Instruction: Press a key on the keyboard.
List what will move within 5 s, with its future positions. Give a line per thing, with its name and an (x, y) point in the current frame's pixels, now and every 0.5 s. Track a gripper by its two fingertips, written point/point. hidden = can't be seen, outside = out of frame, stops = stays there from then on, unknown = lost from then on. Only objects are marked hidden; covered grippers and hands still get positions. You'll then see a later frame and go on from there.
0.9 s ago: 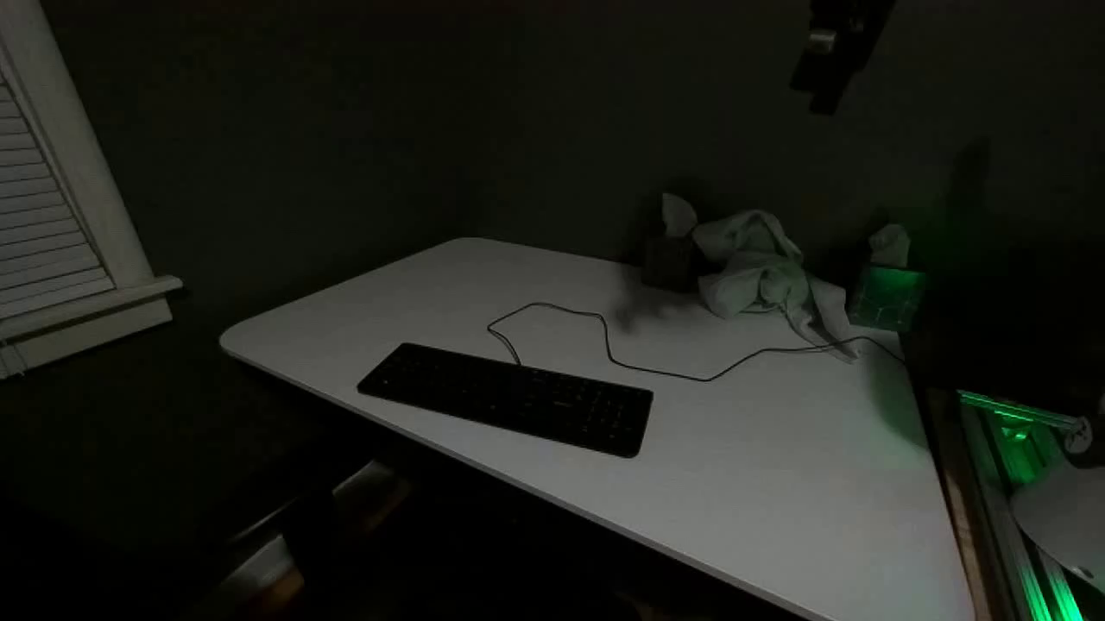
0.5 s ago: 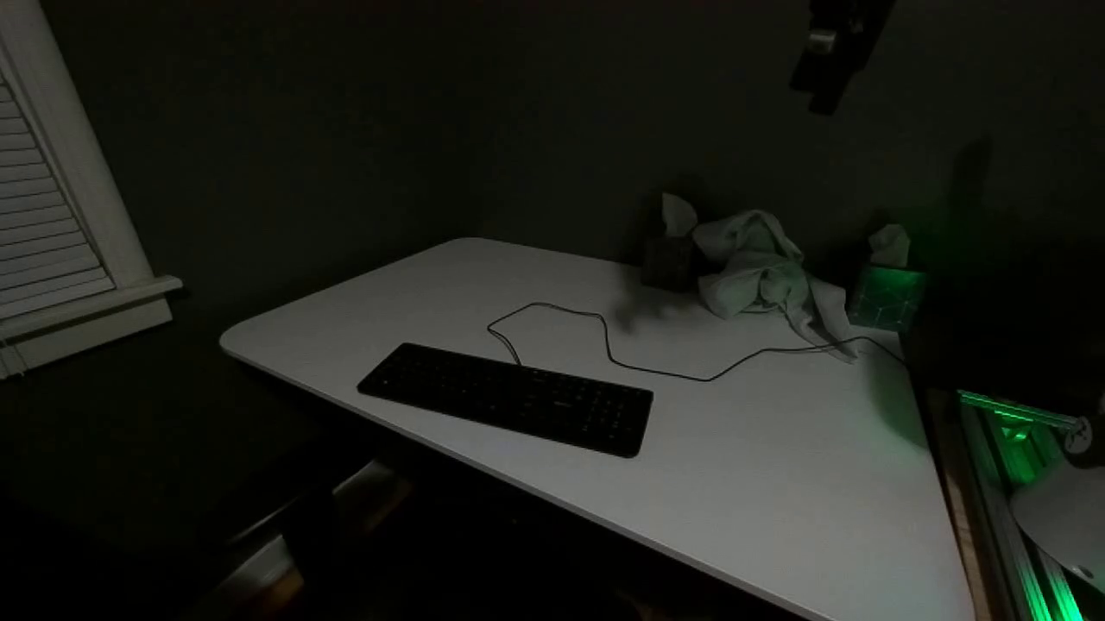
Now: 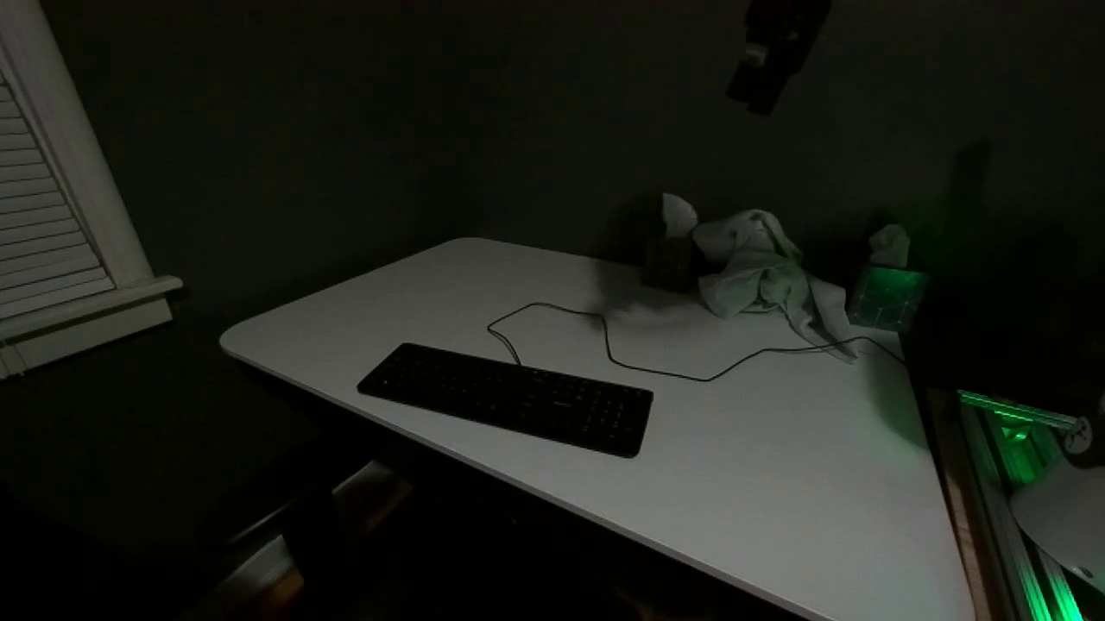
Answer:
gripper: (755, 116)/(737, 105) (643, 186)/(624, 193) (578, 242)/(575, 244) (561, 290)/(560, 290) (555, 294)/(554, 294) (556, 319)/(555, 319) (552, 344)/(552, 344) (544, 360)/(544, 360) (545, 369)/(544, 369) (544, 373)/(544, 373) (542, 378)/(542, 378)

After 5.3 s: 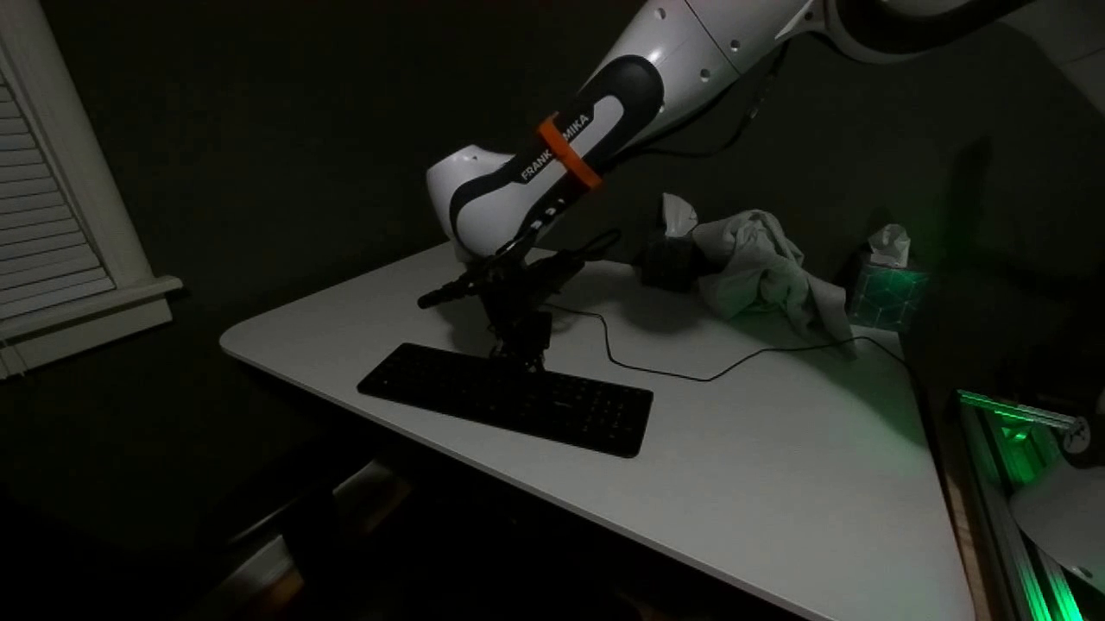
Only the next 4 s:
gripper: (542, 378)/(542, 379) (542, 379)/(542, 379) (543, 379)/(542, 379) (543, 379)/(542, 379) (543, 379)/(542, 379) (542, 378)/(542, 379) (535, 330)/(529, 337) (551, 297)/(537, 319) (561, 281)/(547, 307)

